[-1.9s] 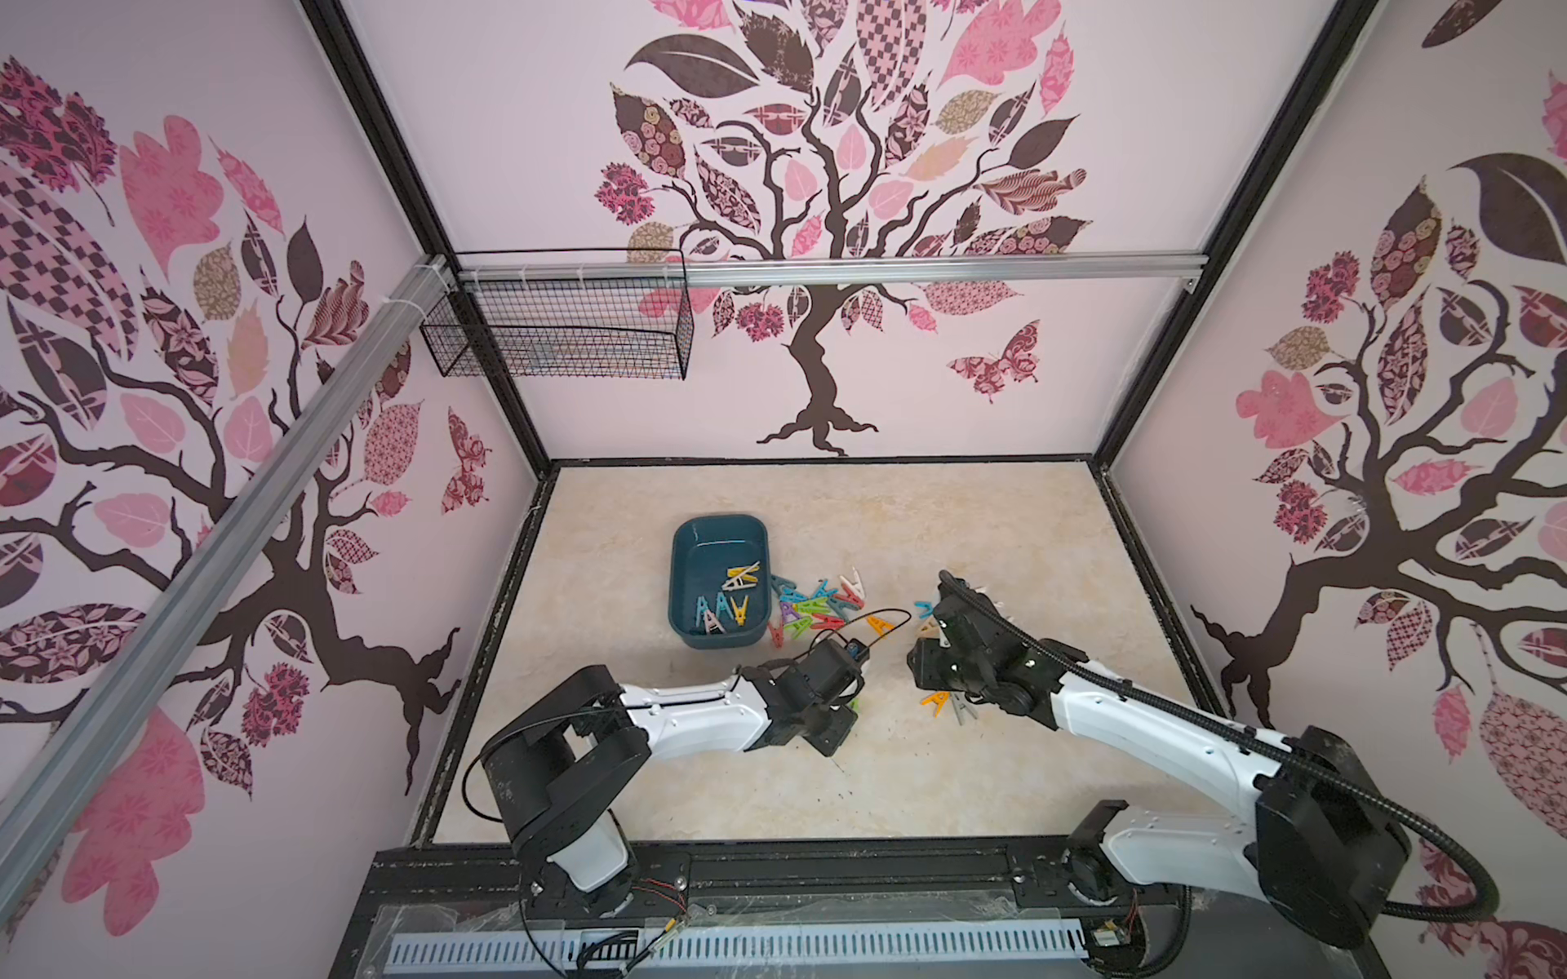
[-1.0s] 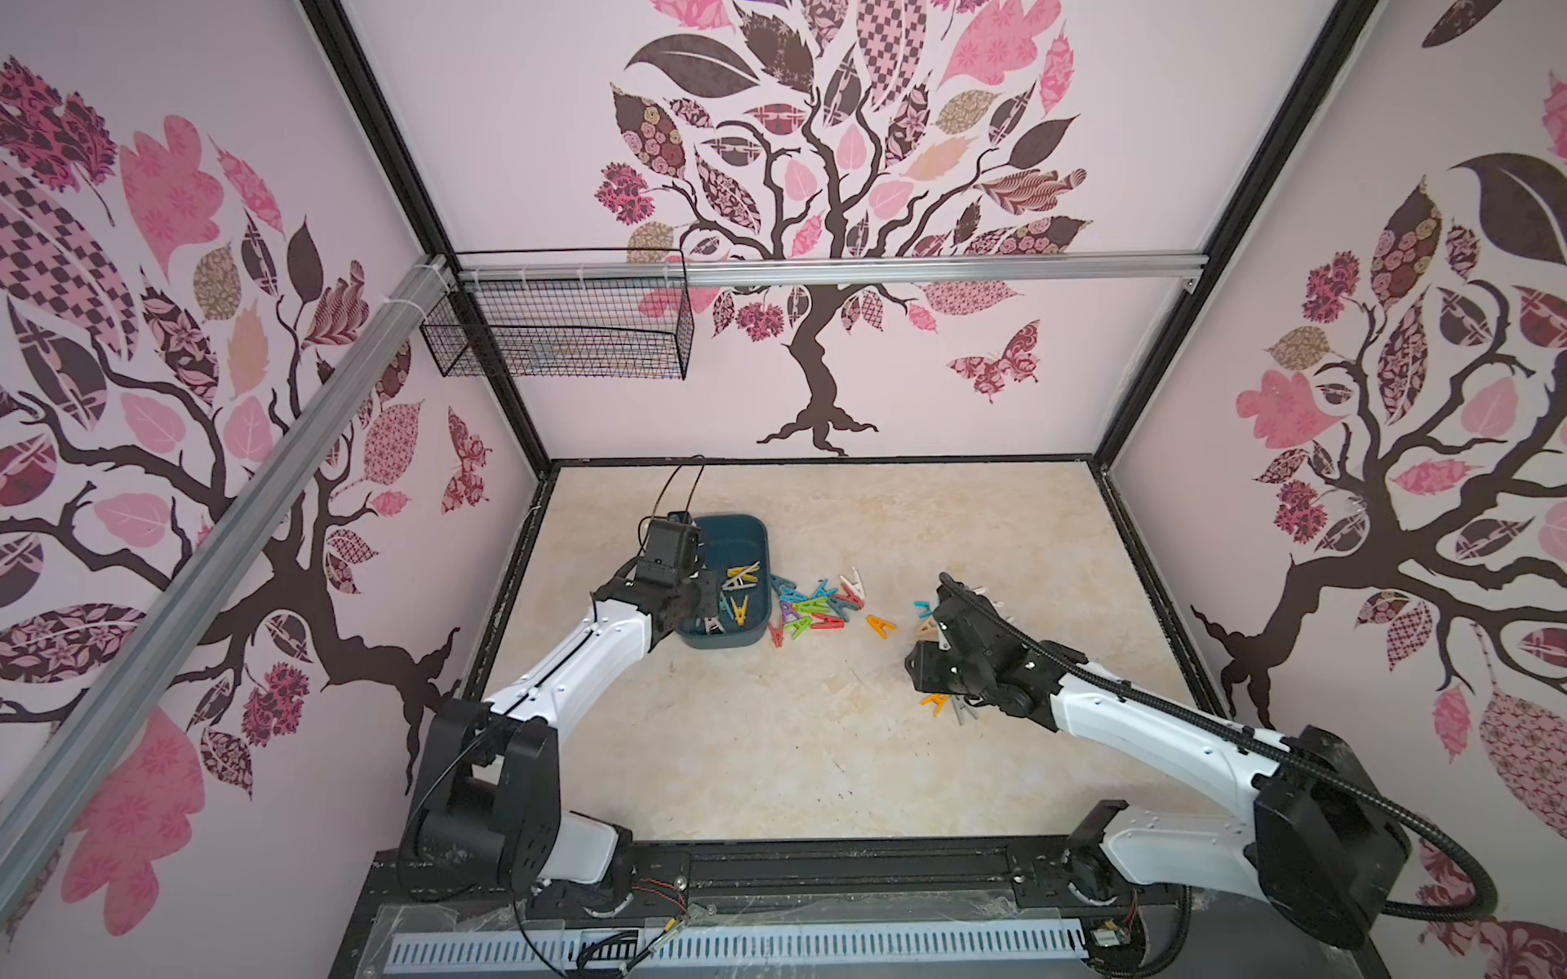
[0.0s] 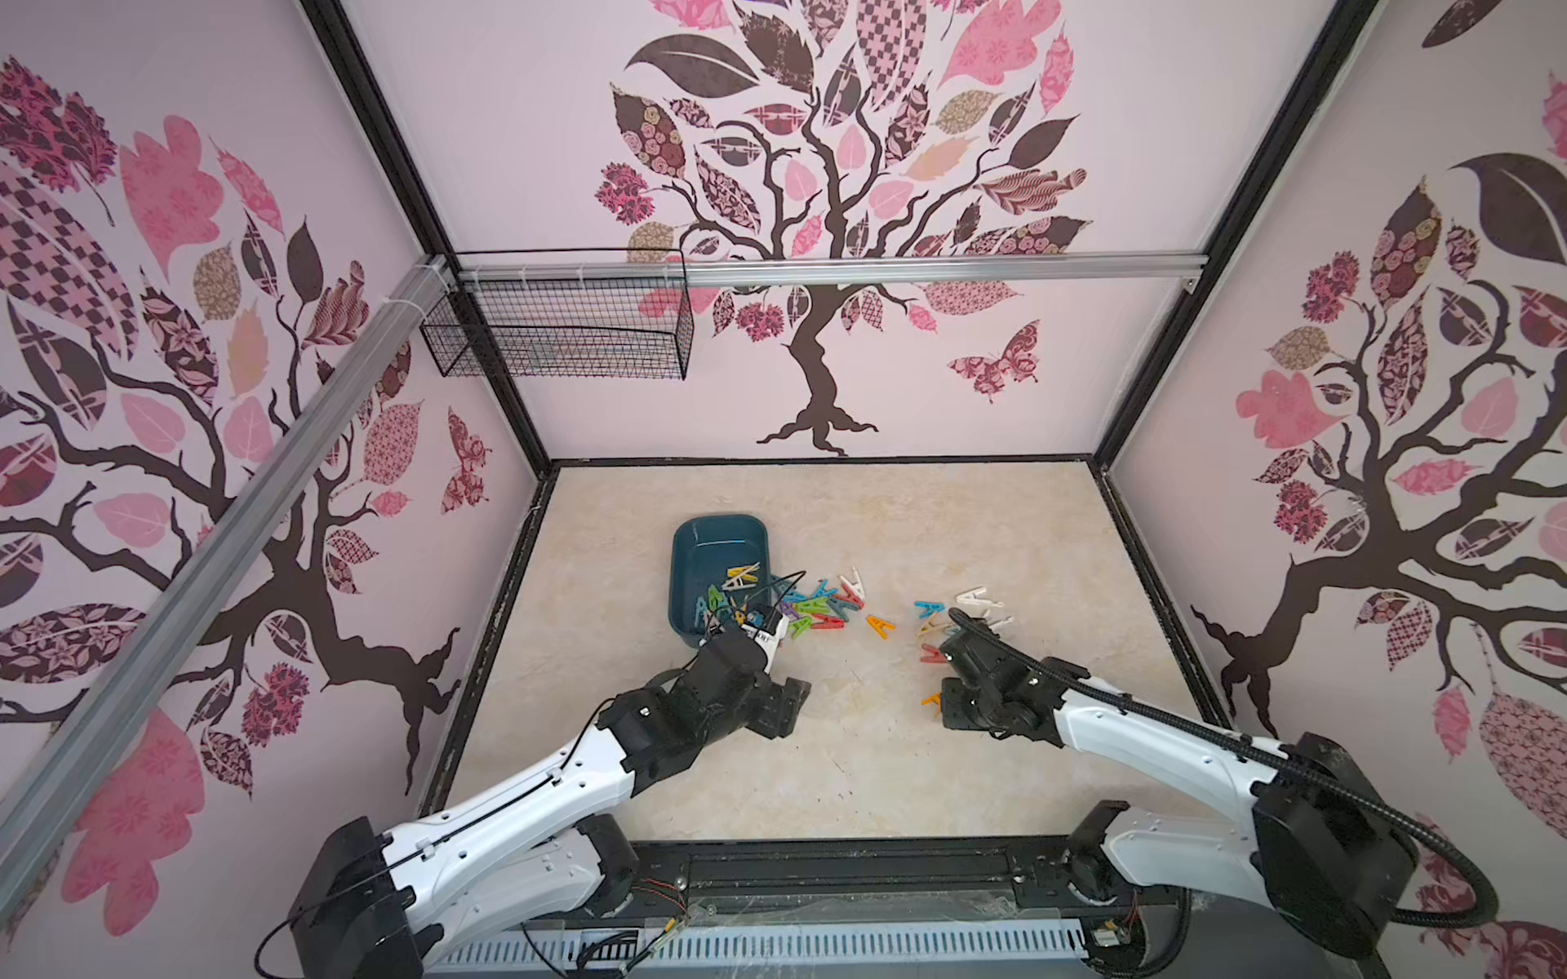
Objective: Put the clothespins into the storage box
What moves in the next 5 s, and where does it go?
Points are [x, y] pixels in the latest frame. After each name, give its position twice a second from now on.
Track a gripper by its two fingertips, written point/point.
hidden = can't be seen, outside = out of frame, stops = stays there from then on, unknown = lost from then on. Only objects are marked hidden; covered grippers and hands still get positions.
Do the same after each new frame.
robot's left gripper: [767, 670]/[808, 688] [770, 666]/[812, 682] [714, 645]/[760, 651] [677, 652]/[726, 641] [639, 670]/[689, 648] [651, 666]/[699, 650] [764, 684]/[811, 702] [778, 682]/[825, 704] [775, 677]/[821, 699] stops
robot's right gripper: [947, 706]/[966, 707] [952, 715]/[964, 717] [941, 704]/[945, 705] [873, 670]/[876, 669] [744, 601]/[749, 600] [784, 626]/[803, 623] [926, 692]/[950, 695] [919, 698]/[940, 700] [919, 698]/[935, 699] [909, 691]/[934, 693] [915, 689]/[924, 689]

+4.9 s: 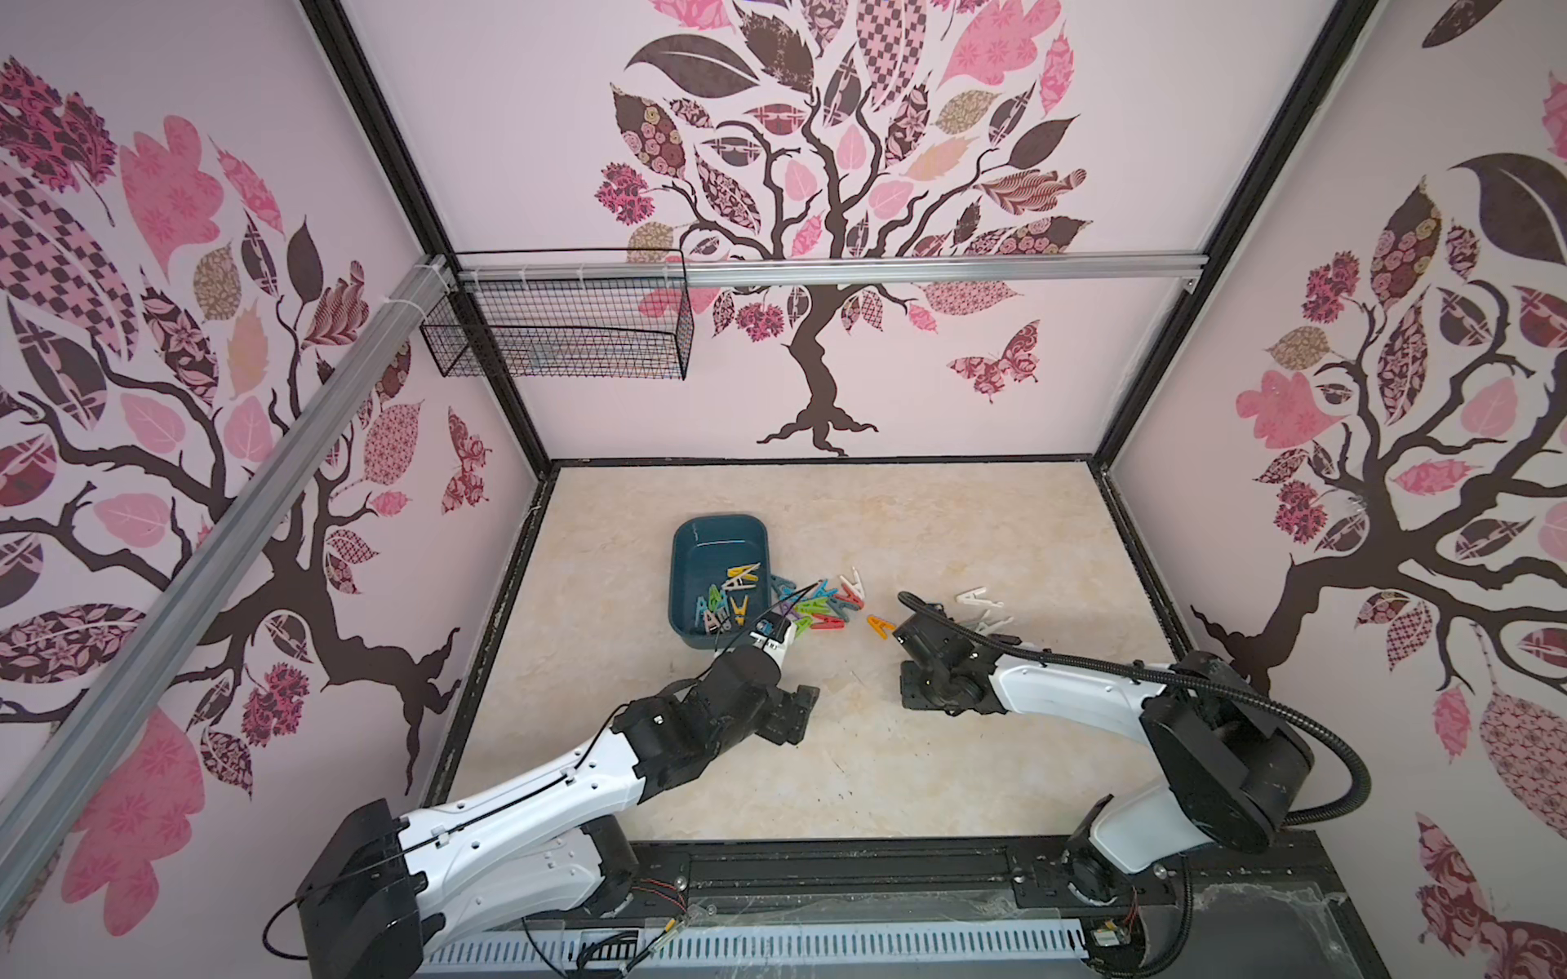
robot's left gripper: [770, 672]/[817, 694] [722, 656]/[772, 660] [650, 676]/[695, 655] [673, 677]/[717, 664] [790, 694]/[834, 718] [812, 683]/[855, 708] [792, 668]/[839, 689] [761, 658]/[812, 672] [766, 664]/[815, 680] [767, 672]/[816, 688] [760, 676]/[809, 691]
robot's right gripper: [913, 689]/[926, 689] [891, 666]/[897, 665] [764, 591]/[771, 590] [778, 601]/[795, 600] [950, 653]/[978, 657] [955, 660]/[989, 664] [944, 674]/[969, 677] [941, 676]/[966, 680] [958, 673]/[976, 678] [942, 671]/[963, 678] [935, 663]/[951, 668]

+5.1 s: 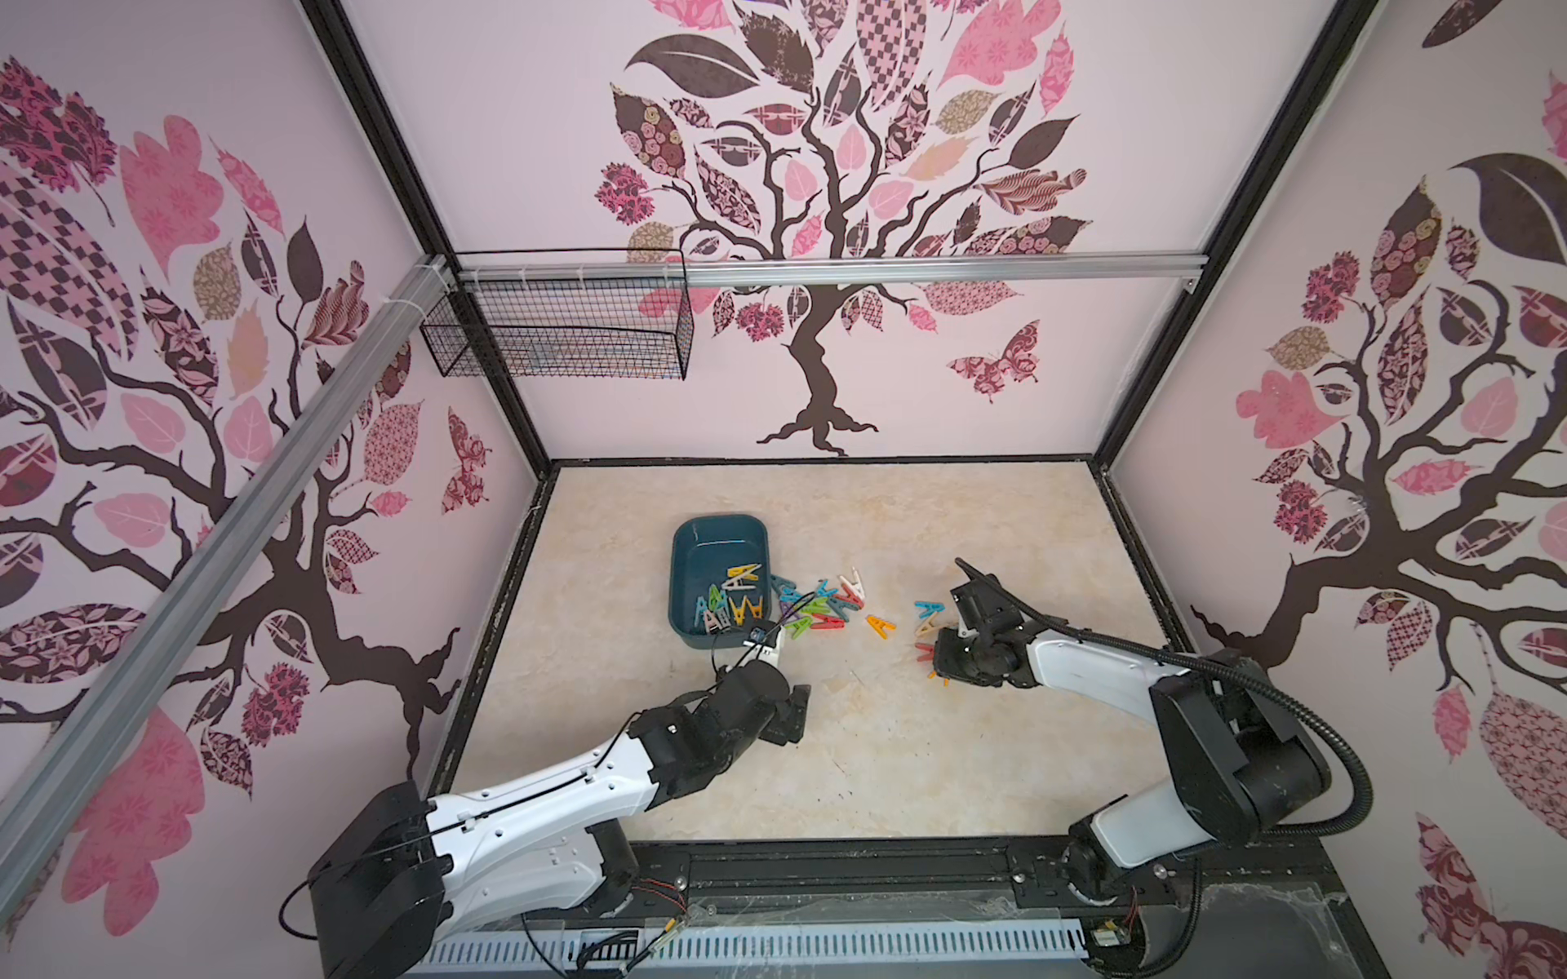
orange clothespin: [943, 673] hidden hidden [824, 648] [735, 602] stops
robot's left gripper: [760, 676]/[808, 691] [752, 677]/[801, 691] [716, 670]/[768, 675] [637, 681]/[685, 660] [641, 687]/[688, 667] [663, 688]/[710, 680] [716, 678]/[764, 686] [826, 654]/[861, 669] [860, 624]/[888, 630] stops
robot's right gripper: [933, 662]/[949, 667] [927, 661]/[941, 663] [920, 677]/[930, 678] [778, 607]/[786, 606] [718, 584]/[731, 583] [749, 612]/[774, 609] [884, 617]/[915, 621] [943, 619]/[978, 626] [973, 627]/[1009, 636] stops

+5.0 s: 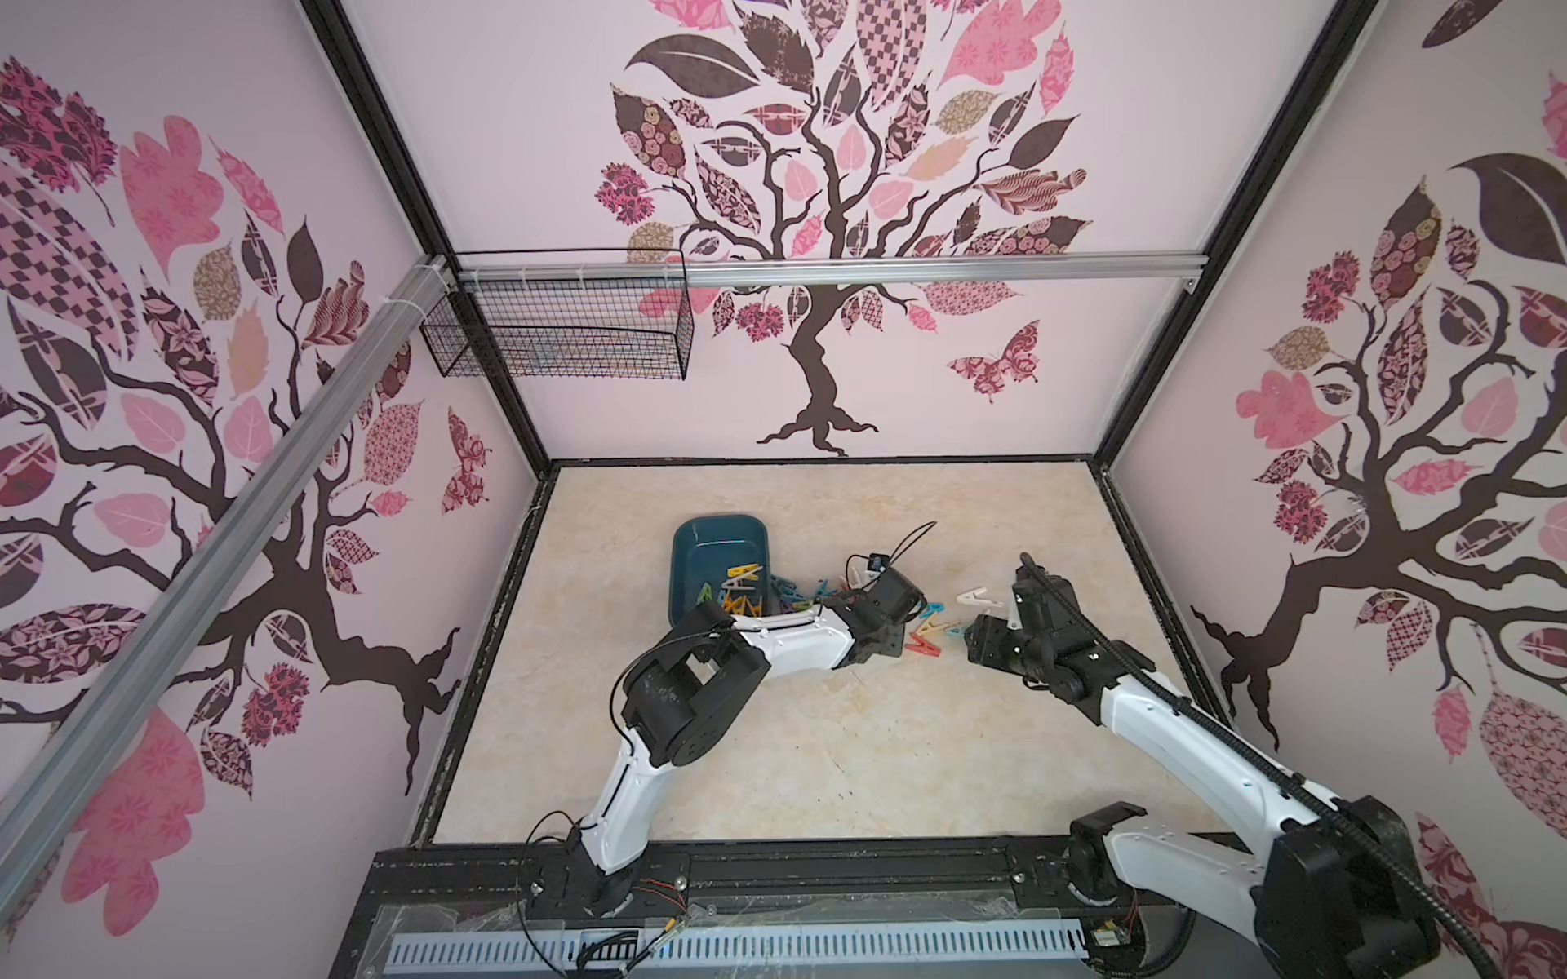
red clothespin: [923, 646] [923, 646] [923, 646] [923, 646] [923, 646] [923, 646] [923, 646] [923, 646] hidden hidden [896, 680]
robot's left gripper: [862, 620]/[892, 625] [873, 604]/[902, 611] [883, 626]/[897, 631] [891, 638]/[900, 641] [897, 639]/[897, 640] [817, 569]/[818, 569] [692, 569]/[700, 568] [709, 574]/[736, 571] [755, 682]/[788, 688] stops
robot's right gripper: [966, 634]/[1001, 644] [965, 636]/[1001, 646] [965, 637]/[1000, 646] [963, 639]/[998, 649] [964, 644]/[998, 654] [953, 645]/[985, 655] [918, 665]/[950, 671] [922, 665]/[956, 671] [902, 631]/[936, 635] [883, 646]/[914, 648] [888, 676]/[914, 672]

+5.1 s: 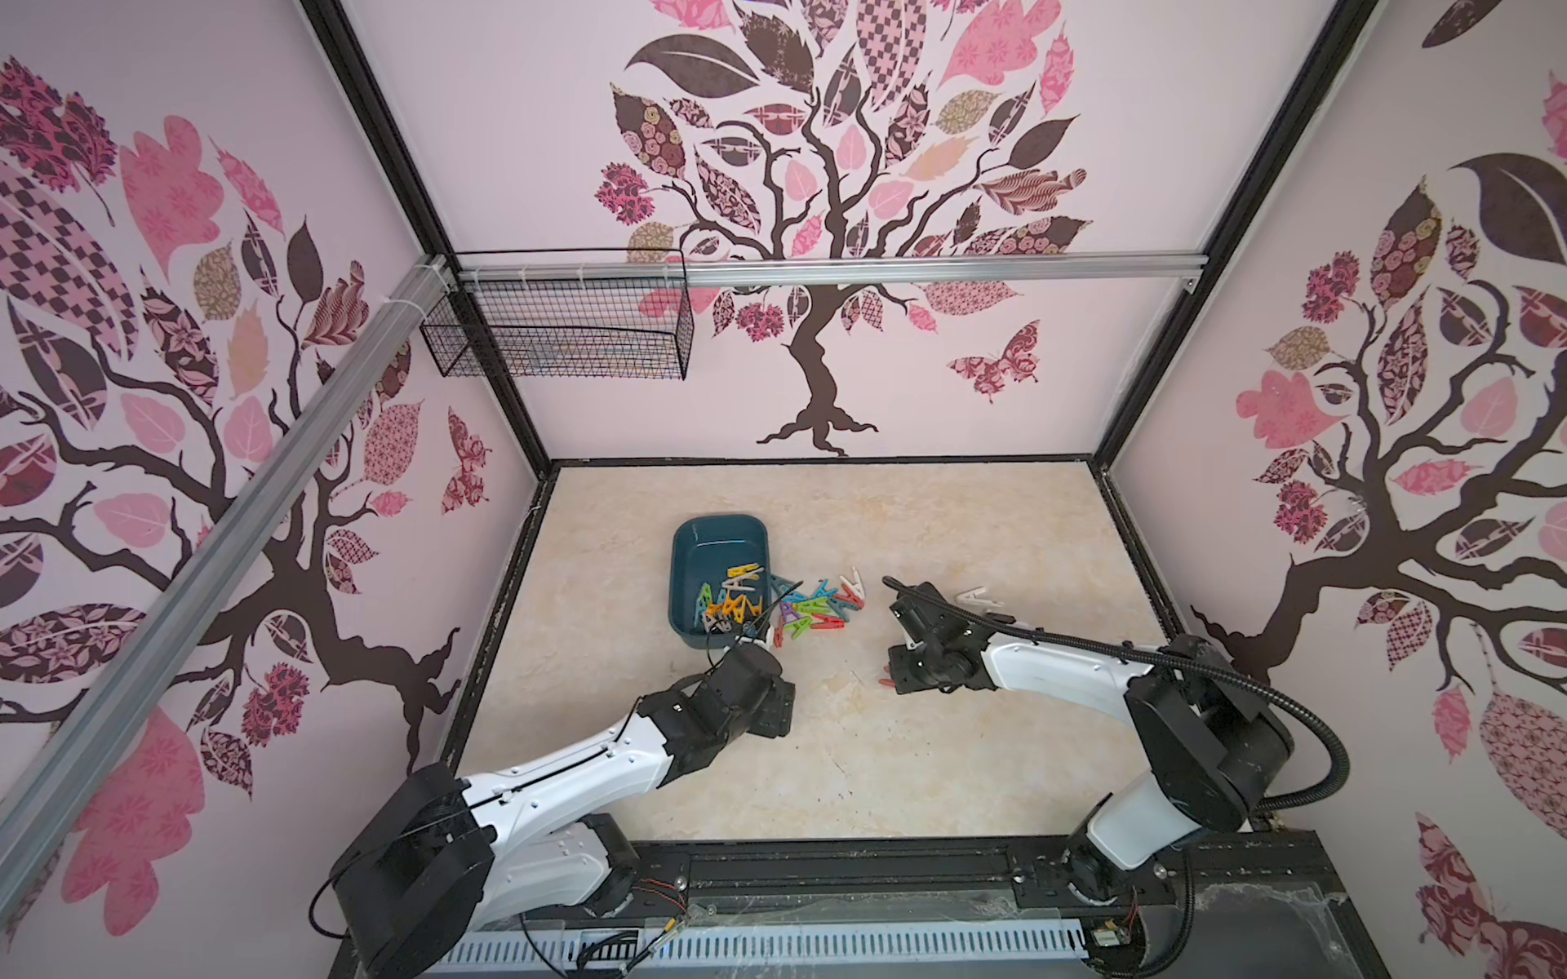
red clothespin: [896, 680] [896, 682] [862, 664] [780, 616] [721, 580] [708, 570] stops
white clothespin: hidden hidden hidden hidden hidden hidden hidden [987, 628] [982, 666] [978, 672] [974, 679]
pale teal clothespin: hidden hidden hidden hidden hidden hidden [960, 629] [960, 631] [957, 658] [952, 671] [946, 683]
robot's left gripper: [749, 684]/[793, 694] [745, 685]/[790, 695] [704, 675]/[750, 672] [650, 678]/[694, 659] [648, 683]/[692, 665] [724, 682]/[770, 691] [791, 686]/[833, 709] [787, 681]/[832, 703] [784, 671]/[830, 691] [779, 672]/[825, 693] [803, 691]/[846, 716]
robot's right gripper: [890, 675]/[914, 671] [886, 668]/[897, 667] [880, 669]/[883, 669] [767, 590]/[769, 590] [751, 573]/[768, 571] [915, 603]/[940, 605] [954, 592]/[990, 600] [963, 587]/[998, 598] [934, 626]/[966, 635] [955, 636]/[990, 645] [967, 657]/[985, 662]

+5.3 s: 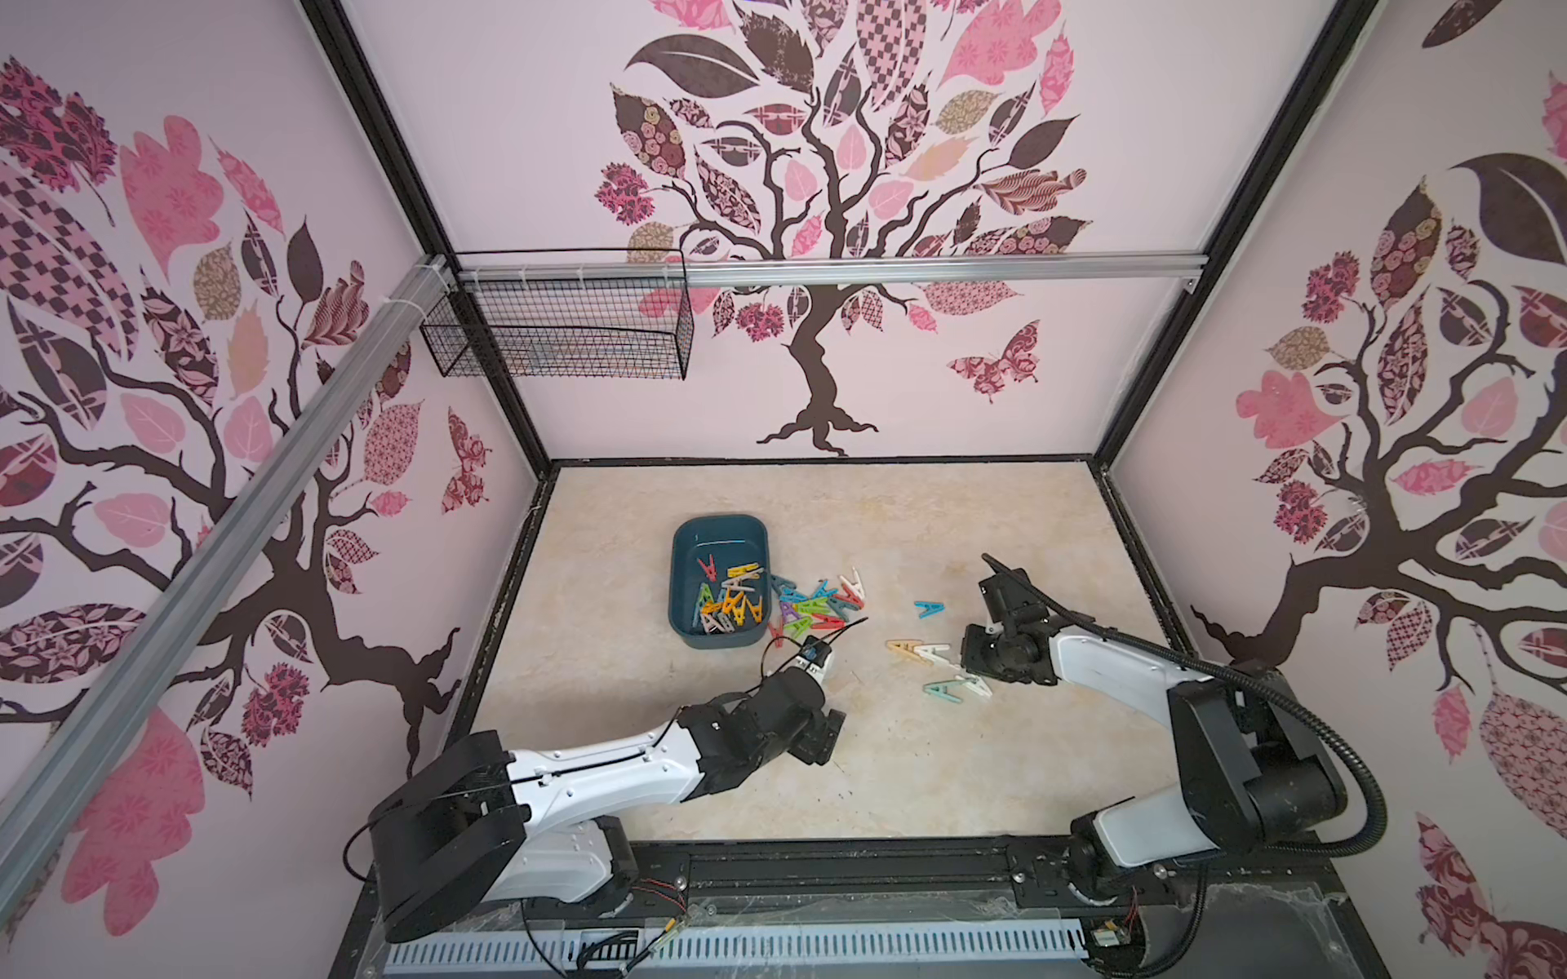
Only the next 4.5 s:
white clothespin: [972, 683] [971, 683] [963, 681] [933, 672] [874, 654] [825, 644] [823, 680] [823, 688] [823, 690] [774, 624]
pale teal clothespin: [943, 690] [943, 690] [939, 689] [912, 679] [856, 660] [816, 646] [866, 685] [877, 693] stops
robot's left gripper: [800, 693]/[843, 718] [795, 692]/[838, 716] [777, 680]/[823, 699] [727, 664]/[776, 667] [675, 682]/[717, 665] [661, 692]/[704, 673] [675, 692]/[719, 680] [710, 702]/[754, 697] [695, 700]/[742, 695] [641, 690]/[688, 670]
robot's right gripper: [966, 659]/[980, 662] [958, 663]/[979, 668] [962, 662]/[970, 664] [935, 649]/[938, 649] [876, 636]/[878, 636] [827, 618]/[830, 617] [862, 658]/[868, 658] [832, 660]/[853, 661] [824, 666]/[827, 666] [774, 595]/[775, 595]

